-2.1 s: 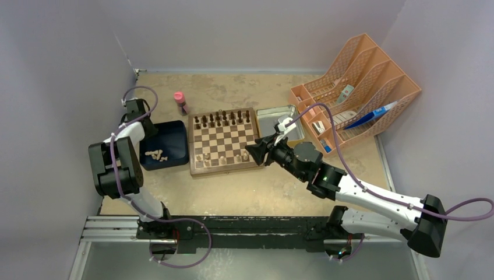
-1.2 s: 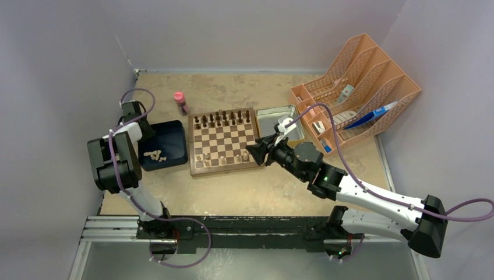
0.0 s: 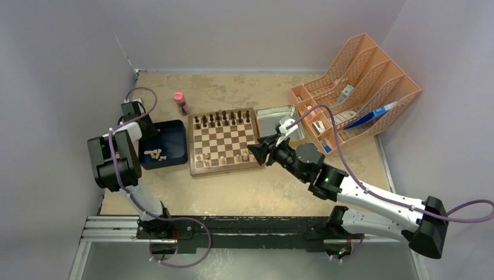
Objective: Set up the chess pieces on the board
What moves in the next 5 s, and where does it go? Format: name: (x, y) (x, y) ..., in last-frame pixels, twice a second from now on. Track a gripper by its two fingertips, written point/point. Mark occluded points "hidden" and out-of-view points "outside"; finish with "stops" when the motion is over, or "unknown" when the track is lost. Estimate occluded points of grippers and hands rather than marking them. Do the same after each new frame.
light wooden chess pawn: (158, 131) (161, 131) (159, 127) (166, 121) (181, 118) (195, 118) (208, 124) (211, 126) (219, 129) (236, 133) (254, 136)
robot's left gripper: (153, 134)/(155, 133) (157, 133)/(159, 132) (157, 129)/(159, 128) (166, 120)/(167, 119) (181, 120)/(182, 118) (199, 121)/(200, 120) (208, 128)/(209, 127) (212, 130)/(212, 129) (214, 131)/(214, 130) (209, 129)/(210, 128) (195, 122)/(197, 122)
robot's right gripper: (248, 144)/(257, 138) (247, 145)/(255, 139) (242, 149)/(250, 143) (233, 147)/(241, 142) (219, 136)/(228, 130) (223, 129)/(229, 120) (220, 132)/(227, 119) (211, 137)/(217, 125) (212, 131)/(216, 124) (227, 137)/(228, 135) (251, 135)/(254, 133)

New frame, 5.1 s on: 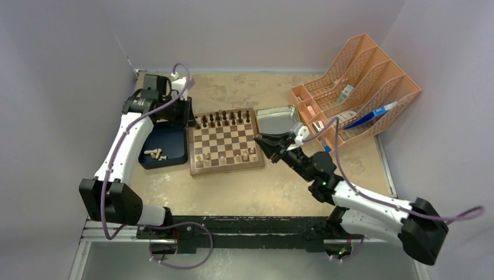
light wooden chess pawn: (256, 137) (274, 140) (281, 140) (287, 139) (289, 139) (291, 139) (292, 140) (291, 139) stops
robot's left gripper: (195, 124)/(197, 124) (204, 130)/(205, 132) (195, 138)/(197, 140) (200, 146)/(201, 148) (207, 147)/(208, 149) (214, 147)/(214, 149) (214, 148)/(216, 151) (218, 143)/(220, 147) (225, 119)/(228, 123) (221, 131)/(225, 132) (215, 142)/(219, 142)
robot's right gripper: (255, 136)/(257, 134) (271, 140)/(273, 138) (276, 141)/(279, 139) (280, 139)/(283, 137) (283, 138)/(286, 136) (285, 139)/(288, 137) (286, 139)/(288, 137) (284, 139)/(287, 137) stops

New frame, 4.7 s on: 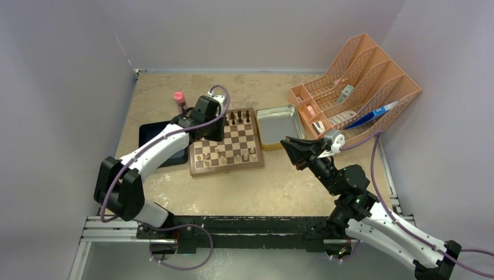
light wooden chess pawn: (287, 139) (287, 139) (286, 139) (285, 139) (285, 139) (284, 139) (272, 144) (252, 147) (257, 127) (253, 126) (250, 125)
robot's left gripper: (220, 136)/(224, 137) (214, 143)/(219, 144) (215, 147)/(218, 147) (214, 150)/(217, 150) (215, 151)/(217, 151) (214, 150)/(218, 150) (222, 135)/(227, 136) (232, 135)/(236, 139) (241, 134)/(242, 136) (245, 132)/(246, 133) (249, 128)/(250, 128)
robot's right gripper: (281, 139)/(284, 137) (281, 139)/(284, 137) (280, 139)/(283, 137) (279, 139)/(282, 137) (279, 138)/(282, 136) (279, 138)/(281, 137) (268, 144)/(270, 143) (253, 144)/(254, 144) (257, 118)/(257, 119) (253, 116)/(253, 117) (251, 119)/(251, 119)

